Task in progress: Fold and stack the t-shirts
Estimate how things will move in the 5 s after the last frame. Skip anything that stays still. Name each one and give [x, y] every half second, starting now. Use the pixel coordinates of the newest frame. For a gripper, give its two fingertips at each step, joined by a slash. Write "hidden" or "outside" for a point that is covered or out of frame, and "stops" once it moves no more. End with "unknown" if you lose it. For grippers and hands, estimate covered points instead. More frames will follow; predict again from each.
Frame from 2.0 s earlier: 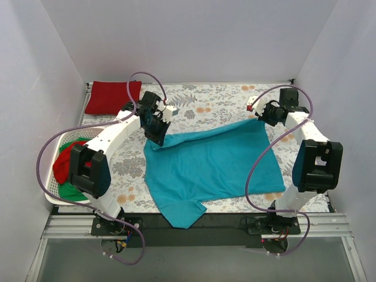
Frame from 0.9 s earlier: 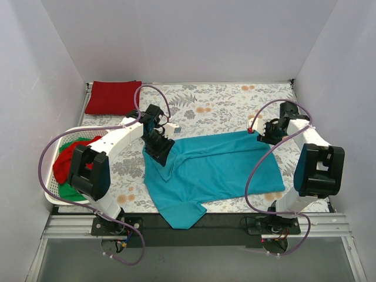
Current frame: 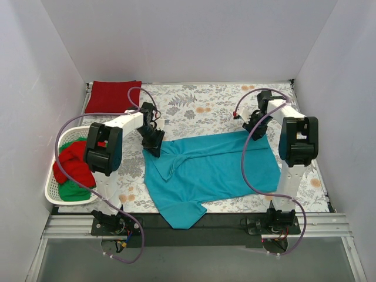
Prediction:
teal t-shirt: [209, 171] [203, 141] [202, 140] [202, 140] [202, 140] [202, 140] [202, 140] [200, 145] [197, 150] stops
robot's left gripper: [156, 156]/[159, 156] [154, 120]/[159, 120] [151, 135]/[155, 138] [153, 170]/[157, 176] [155, 178]/[158, 185] [154, 181]/[158, 189] [156, 173]/[160, 180] [156, 183]/[156, 183] [154, 186]/[154, 187] [154, 185]/[155, 186] [153, 187]/[157, 194]
robot's right gripper: [255, 140]/[256, 138] [252, 122]/[257, 116] [254, 135]/[258, 128] [252, 166]/[254, 160] [255, 169]/[257, 163] [257, 165]/[257, 165] [257, 165]/[257, 165] [257, 165]/[257, 165] [258, 169]/[258, 169] stops

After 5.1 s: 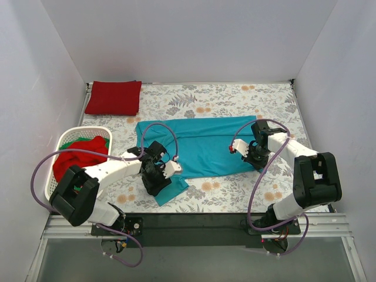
teal t-shirt: [197, 150] [197, 152] [199, 148] [199, 144] [198, 141] stops
robot's left gripper: [153, 188]/[156, 195] [151, 191]/[152, 192] [154, 164]/[154, 165] [154, 149]/[155, 149] [153, 144]/[153, 145] [153, 144]/[154, 144] [151, 139]/[153, 143] [145, 134]/[150, 137] [153, 151]/[159, 152] [152, 152]/[161, 152] [156, 140]/[164, 139]
robot's right gripper: [257, 168]/[257, 168] [259, 168]/[259, 168] [259, 156]/[259, 156] [255, 143]/[255, 143] [253, 137]/[253, 137] [253, 137]/[253, 137] [252, 138]/[254, 132] [255, 135]/[256, 133] [252, 140]/[252, 140] stops

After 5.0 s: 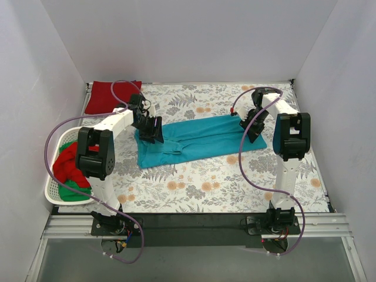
robot's left gripper: [155, 142]/[164, 142] [153, 147]/[161, 145] [149, 150]/[157, 147] [152, 145]/[161, 142] [159, 134]/[166, 130] [161, 130]/[168, 125] [150, 118]/[158, 111] [161, 142]/[170, 136] [163, 146]/[174, 140] [166, 138]/[176, 132] [169, 126]/[179, 120]
robot's right gripper: [252, 142]/[252, 142] [233, 137]/[234, 137] [212, 146]/[212, 145] [219, 150]/[219, 150] [222, 149]/[222, 148] [224, 150]/[225, 150] [229, 148]/[229, 148] [231, 147]/[231, 147] stops

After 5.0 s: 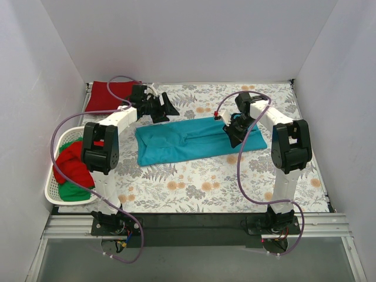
teal t-shirt: [199, 140] [199, 139] [201, 140] [203, 139] [204, 139] [208, 146] [204, 145] [201, 143] stops
robot's left gripper: [169, 120]/[179, 114] [161, 128]/[167, 126] [156, 146]/[160, 145] [164, 113]/[168, 113] [164, 109]/[170, 109] [164, 118]/[170, 117] [173, 114]/[177, 114] [177, 96]/[186, 98] [181, 89]/[185, 89] [180, 110]/[182, 110] [181, 119]/[183, 119]
robot's right gripper: [233, 147]/[233, 147] [235, 120]/[235, 120] [240, 129]/[240, 129] [248, 159]/[248, 159] [240, 143]/[240, 143] [242, 156]/[242, 156] [234, 176]/[234, 175] [223, 147]/[224, 146] [221, 143]/[221, 143] [221, 159]/[221, 159] [217, 145]/[217, 145]

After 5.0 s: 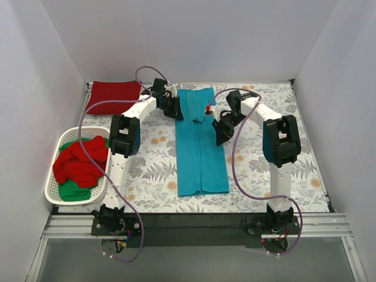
teal t-shirt: [201, 143] [199, 137] [198, 132] [197, 130] [197, 130] [197, 130] [197, 130] [197, 130] [197, 130] [197, 132] [198, 138]
robot's left gripper: [181, 119]/[183, 119] [182, 113]/[183, 113] [178, 107]/[185, 107] [169, 76]/[184, 80] [173, 129]/[179, 147] [178, 167]/[179, 181] [179, 166]/[180, 179] [180, 169]/[180, 180] [182, 174]/[182, 178] [181, 173]/[181, 175] [183, 176]/[182, 177]
robot's right gripper: [217, 145]/[217, 144] [214, 125]/[215, 124] [213, 120]/[215, 118] [211, 93]/[220, 78] [212, 144]/[215, 127] [215, 178]/[214, 170] [215, 179]/[213, 170] [213, 174]/[213, 174] [214, 174]/[214, 174] [214, 170]/[214, 170] [215, 176]/[215, 176]

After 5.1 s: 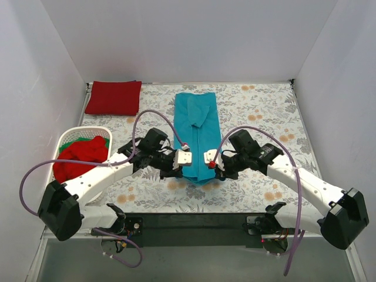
teal t-shirt: [198, 139] [198, 137] [197, 133] [196, 126] [196, 123] [196, 126] [196, 147] [195, 146] [196, 144] stops
robot's left gripper: [183, 175]/[182, 177] [181, 158]/[181, 159] [180, 137]/[180, 138] [179, 127]/[179, 128] [179, 126]/[179, 127] [179, 132]/[179, 133] [177, 157]/[177, 158] [175, 145]/[175, 145] [176, 144]/[176, 145] [169, 132]/[173, 137] [183, 160]/[185, 162]
robot's right gripper: [215, 177]/[215, 177] [217, 157]/[217, 157] [214, 139]/[214, 139] [212, 129]/[212, 129] [210, 127]/[210, 127] [210, 133]/[210, 133] [213, 154]/[213, 154] [210, 141]/[210, 141] [210, 139]/[210, 139] [215, 135]/[216, 128] [209, 154]/[209, 153]

